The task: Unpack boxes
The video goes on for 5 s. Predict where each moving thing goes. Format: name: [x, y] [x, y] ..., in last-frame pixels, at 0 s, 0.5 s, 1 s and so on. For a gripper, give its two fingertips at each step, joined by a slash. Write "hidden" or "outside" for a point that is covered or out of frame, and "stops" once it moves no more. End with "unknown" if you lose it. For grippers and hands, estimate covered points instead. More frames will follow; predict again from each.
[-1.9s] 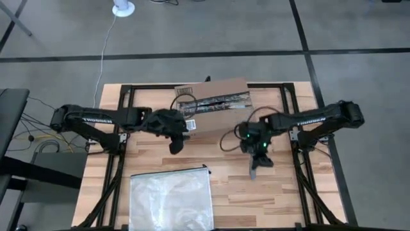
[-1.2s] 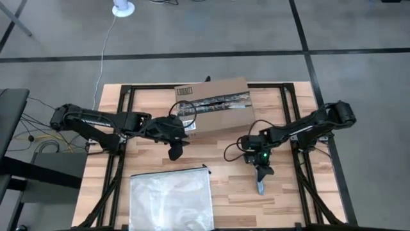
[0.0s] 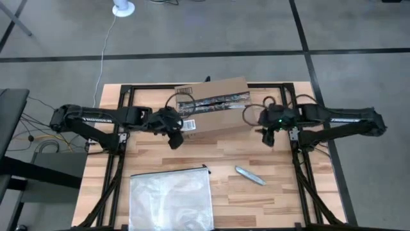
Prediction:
cardboard box: [215, 108] [213, 108] [205, 114] [199, 124] [201, 127] stops
gray utility knife: [250, 175] [250, 175] [250, 175] [250, 175] [250, 176] [249, 177] [248, 178] [242, 164] [224, 137] [213, 129] [212, 129]
left gripper: [174, 139]/[163, 131] [173, 120]/[160, 114] [167, 124]/[158, 119] [161, 129]/[152, 124] [163, 135]/[156, 128] [172, 141]/[167, 133] [180, 147]/[177, 139] [188, 144]/[186, 136] [201, 138]/[200, 129] [210, 136]/[209, 124] [211, 138]/[210, 125]
right gripper: [255, 131]/[258, 123] [251, 120]/[253, 111] [239, 126]/[243, 119] [240, 146]/[243, 137] [251, 163]/[250, 152] [247, 171]/[243, 158] [242, 179]/[236, 163] [239, 168]/[235, 155] [224, 146]/[226, 137] [212, 141]/[216, 131] [212, 141]/[215, 131]

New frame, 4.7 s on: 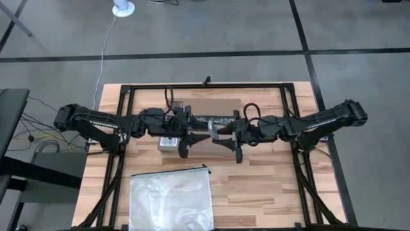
right gripper: [212, 141]/[215, 132] [212, 141]/[215, 130] [211, 137]/[214, 127] [209, 137]/[212, 126] [209, 138]/[211, 125] [216, 139]/[217, 125] [220, 136]/[223, 120] [214, 145]/[216, 127] [212, 142]/[214, 126] [210, 140]/[212, 125] [212, 144]/[213, 131]

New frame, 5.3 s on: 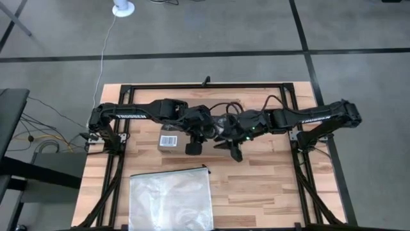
gray utility knife: [209, 126] [207, 124] [207, 125] [208, 126] [208, 125] [209, 124] [208, 125] [206, 125] [205, 126] [209, 136] [210, 140]
left gripper: [205, 130]/[205, 124] [204, 128]/[204, 121] [203, 129]/[203, 123] [203, 129]/[204, 123] [203, 129]/[204, 122] [205, 128]/[204, 122] [204, 129]/[203, 122] [203, 130]/[202, 123] [201, 130]/[201, 124] [204, 143]/[203, 136] [205, 148]/[203, 140]
right gripper: [213, 147]/[214, 136] [211, 142]/[212, 127] [210, 138]/[212, 122] [208, 140]/[209, 125] [209, 135]/[211, 124] [214, 120]/[218, 113] [218, 119]/[222, 110] [221, 121]/[225, 110] [225, 123]/[229, 110] [225, 138]/[222, 123] [220, 145]/[215, 131]

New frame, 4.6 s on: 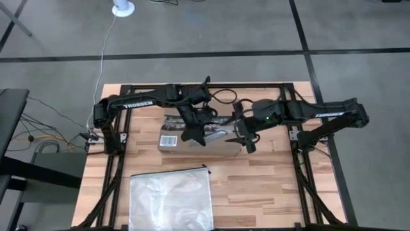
cardboard box: [201, 127] [201, 127] [201, 127] [201, 127] [201, 127] [201, 127] [201, 127] [201, 127] [201, 127] [201, 127] [190, 129]
gray utility knife: [209, 138] [210, 140] [211, 143] [211, 144] [212, 144] [212, 143] [219, 138] [236, 126] [252, 114] [252, 116] [256, 118]
left gripper: [205, 146]/[203, 138] [205, 148]/[203, 140] [206, 151]/[204, 143] [206, 152]/[204, 144] [206, 152]/[204, 144] [207, 152]/[205, 143] [205, 149]/[205, 140] [202, 141]/[203, 133] [198, 133]/[201, 126] [196, 132]/[197, 126] [186, 133]/[187, 126]
right gripper: [225, 141]/[220, 125] [219, 147]/[214, 132] [214, 150]/[208, 137] [212, 150]/[207, 139] [211, 149]/[207, 141] [211, 148]/[207, 140] [218, 143]/[215, 135] [235, 130]/[235, 123] [252, 117]/[254, 110] [250, 119]/[253, 112] [254, 121]/[258, 114]

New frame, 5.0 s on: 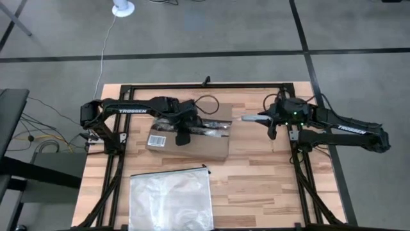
cardboard box: [190, 129] [191, 129] [191, 129] [187, 129] [184, 129] [183, 130] stops
gray utility knife: [256, 118] [253, 122] [250, 121] [245, 125] [242, 127] [241, 127] [239, 127] [238, 132] [239, 136] [241, 132] [241, 128]
left gripper: [186, 133]/[187, 126] [186, 132]/[188, 126] [187, 132]/[188, 126] [188, 133]/[189, 127] [190, 142]/[192, 131] [191, 152]/[193, 134] [192, 157]/[194, 135] stops
right gripper: [254, 121]/[258, 114] [252, 125]/[254, 118] [249, 125]/[252, 118] [244, 129]/[247, 122] [242, 130]/[244, 123] [241, 131]/[243, 124] [239, 131]/[241, 124] [238, 136]/[240, 129] [241, 139]/[242, 132] [243, 136]/[244, 129] [242, 132]/[243, 125]

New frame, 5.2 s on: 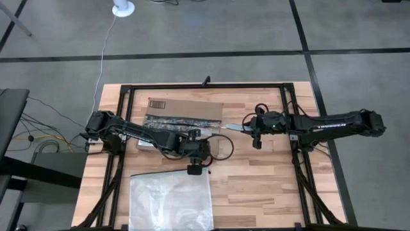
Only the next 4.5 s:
gray utility knife: [240, 128] [238, 128] [235, 133] [235, 135] [235, 136] [234, 143] [237, 150] [247, 148] [256, 154] [258, 157]
left gripper: [193, 157]/[194, 134] [194, 157]/[194, 134] [194, 158]/[196, 135] [191, 166]/[197, 142] [193, 168]/[199, 145] [196, 164]/[200, 142] [198, 159]/[200, 138] [199, 153]/[200, 132] [197, 129]/[191, 114] [178, 115]/[167, 102]
right gripper: [241, 132]/[242, 124] [239, 132]/[241, 125] [237, 137]/[238, 130] [238, 139]/[239, 132] [238, 140]/[239, 132] [238, 147]/[237, 140] [241, 153]/[240, 146] [251, 151]/[250, 144] [256, 158]/[255, 150] [237, 143]/[241, 134]

